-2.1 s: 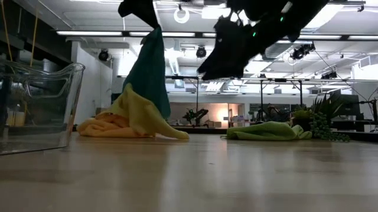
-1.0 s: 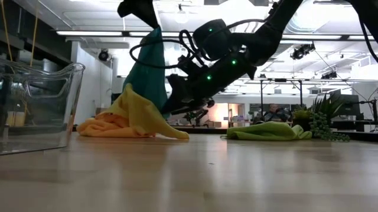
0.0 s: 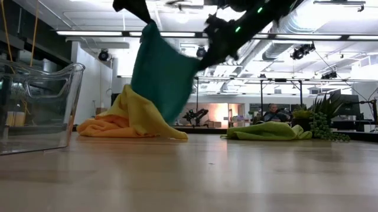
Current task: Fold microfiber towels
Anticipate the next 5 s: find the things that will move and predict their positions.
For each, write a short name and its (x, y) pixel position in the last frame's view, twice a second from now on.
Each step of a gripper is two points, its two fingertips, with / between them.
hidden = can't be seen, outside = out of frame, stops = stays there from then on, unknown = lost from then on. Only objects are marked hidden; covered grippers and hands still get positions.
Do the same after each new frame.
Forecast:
teal microfiber towel: (162, 78) (186, 70) (193, 67) (213, 91) (237, 122) (249, 129) (251, 130) (251, 130) (251, 145) stops
clear plastic container: (32, 107) (32, 107) (32, 107) (31, 107) (28, 107) (6, 99) (5, 85) (6, 82) stops
robot's left gripper: (149, 23)/(149, 23) (149, 23)/(149, 23) (147, 6)/(147, 6) (134, 29)/(134, 29) (100, 74)/(100, 74) (94, 86)/(94, 86) (105, 85)/(105, 85) (103, 86)/(103, 85) (102, 82)/(102, 82) (141, 74)/(141, 74) (156, 84)/(156, 84)
robot's right gripper: (201, 67)/(201, 67) (234, 36)/(234, 36) (245, 22)/(245, 22) (274, 35)/(274, 35) (326, 74)/(326, 74) (353, 81)/(353, 81) (352, 80)/(352, 80) (352, 79)/(352, 79) (371, 57)/(353, 88) (281, 93)/(288, 99) (266, 120)/(275, 123)

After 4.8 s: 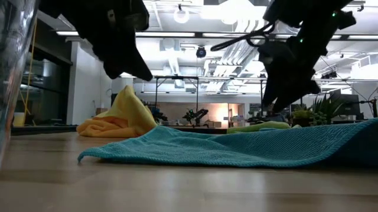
teal microfiber towel: (251, 146) (251, 146) (251, 146) (251, 146) (248, 147) (243, 150) stops
robot's left gripper: (152, 80)/(152, 80) (160, 84)/(160, 84) (156, 104)/(156, 104) (157, 105)/(157, 105) (149, 116)/(149, 116) (136, 73)/(136, 73) outside outside outside outside (82, 33)/(82, 33)
robot's right gripper: (265, 108)/(274, 113) (271, 131)/(280, 129) (286, 125)/(294, 121) (276, 128)/(277, 128) (280, 144)/(280, 144) (275, 123)/(275, 123) (265, 110)/(265, 110) (262, 109)/(262, 109) (260, 108)/(260, 108) (257, 107)/(257, 107) (257, 107)/(257, 107)

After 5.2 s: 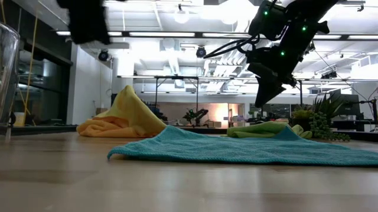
clear plastic container: (2, 88) (1, 99) (0, 105) stops
robot's left gripper: (108, 44)/(108, 44) (50, 79)/(50, 79) outside outside (128, 24)/(128, 24) (184, 74)/(185, 73) (174, 114)/(182, 109) (170, 131)/(179, 126) (173, 128)/(182, 122) (181, 117)/(189, 109) (185, 112)/(193, 104)
robot's right gripper: (257, 107)/(257, 107) (256, 106)/(256, 106) (254, 105)/(254, 105) (253, 105)/(253, 105) (253, 105)/(253, 105) (282, 105)/(282, 105) (279, 110)/(285, 114) (277, 110)/(283, 113) (277, 110)/(283, 113) (282, 112)/(289, 115) (285, 127)/(293, 131)

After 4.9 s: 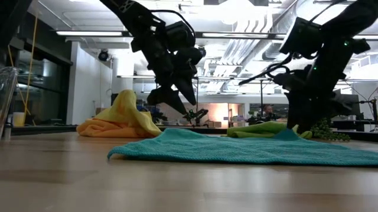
teal microfiber towel: (243, 150) (243, 150) (243, 150) (248, 144) stops
robot's left gripper: (185, 112)/(193, 104) (186, 112)/(194, 103) (185, 111)/(193, 103) (185, 96)/(191, 89) (188, 104)/(193, 97) (185, 119)/(189, 116) (182, 117)/(183, 113) (174, 108)/(169, 105) (175, 115)/(171, 115) (175, 120)/(170, 122) (173, 121)/(171, 122)
robot's right gripper: (288, 129)/(297, 133) (281, 131)/(288, 134) (282, 134)/(282, 134) (277, 105)/(277, 105) (292, 103)/(292, 103) (298, 106)/(298, 106) stops

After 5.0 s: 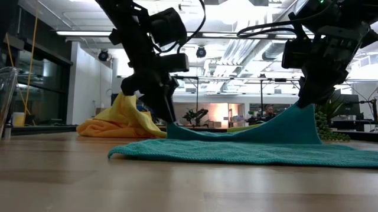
teal microfiber towel: (248, 145) (248, 145) (247, 142) (241, 128) (229, 119) (232, 117) (230, 124) (230, 133) (229, 136) (226, 138) (223, 140)
robot's left gripper: (173, 121)/(171, 122) (171, 122)/(168, 123) (170, 122)/(170, 122) (172, 90)/(172, 90) (170, 75)/(170, 75) (162, 76)/(162, 76) (158, 77)/(158, 77) (152, 100)/(152, 100) (151, 108)/(151, 108) (146, 109)/(146, 109) (148, 108)/(148, 108)
robot's right gripper: (300, 108)/(300, 108) (300, 108)/(300, 108) (300, 108)/(300, 108) (281, 78)/(281, 78) (281, 75)/(281, 75) (295, 80)/(295, 80) (292, 98)/(292, 98) (290, 103)/(290, 103) (292, 109)/(292, 109) (289, 119)/(292, 126) (300, 108)/(302, 119)

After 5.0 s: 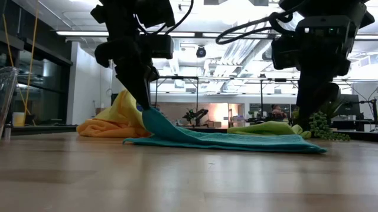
teal microfiber towel: (223, 140) (223, 140) (223, 141) (223, 141) (223, 141) (223, 141) (268, 140) (312, 140) (318, 134) (309, 134) (297, 134)
robot's left gripper: (148, 108)/(148, 108) (148, 108)/(148, 108) (132, 104)/(125, 102) (163, 42)/(161, 28) (156, 23)/(153, 7) (157, 28)/(155, 13) (157, 28)/(155, 13) (158, 31)/(157, 16) (158, 33)/(158, 19) stops
robot's right gripper: (300, 108)/(302, 119) (300, 108)/(300, 118) (295, 102)/(300, 111) (300, 119)/(317, 127) (288, 135)/(308, 142) (289, 147)/(307, 150) (332, 145)/(332, 145) (368, 130)/(368, 130) (332, 105)/(332, 105) (296, 108)/(296, 108) (270, 106)/(270, 106)

